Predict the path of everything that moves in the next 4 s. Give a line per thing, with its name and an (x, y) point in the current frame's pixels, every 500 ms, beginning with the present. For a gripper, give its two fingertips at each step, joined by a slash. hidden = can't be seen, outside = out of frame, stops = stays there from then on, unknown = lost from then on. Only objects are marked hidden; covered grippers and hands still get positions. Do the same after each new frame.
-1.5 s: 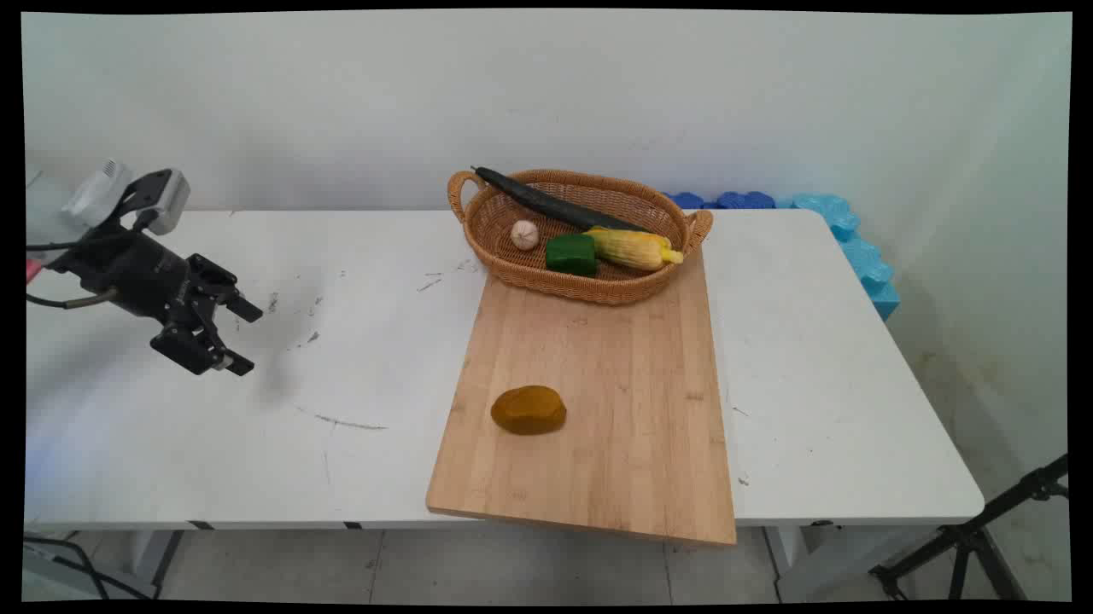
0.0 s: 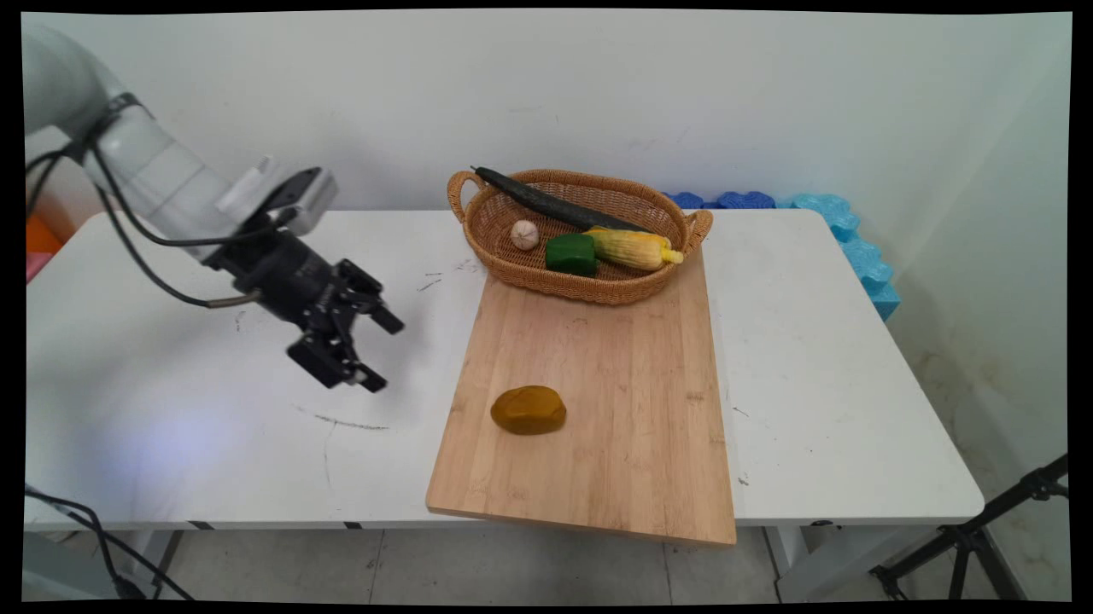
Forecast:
brown potato: (528, 409) (528, 409) (528, 409) (531, 410) (535, 411) (546, 368) (557, 326) (562, 246) (557, 208)
black robot gripper: (383, 385)/(400, 329) (435, 405)/(451, 344) (488, 424)/(502, 360) (516, 426)/(526, 375) (540, 425)/(545, 391) (553, 383)/(553, 349) (565, 341)/(562, 307) (572, 260)/(565, 228) (569, 218)/(560, 191)

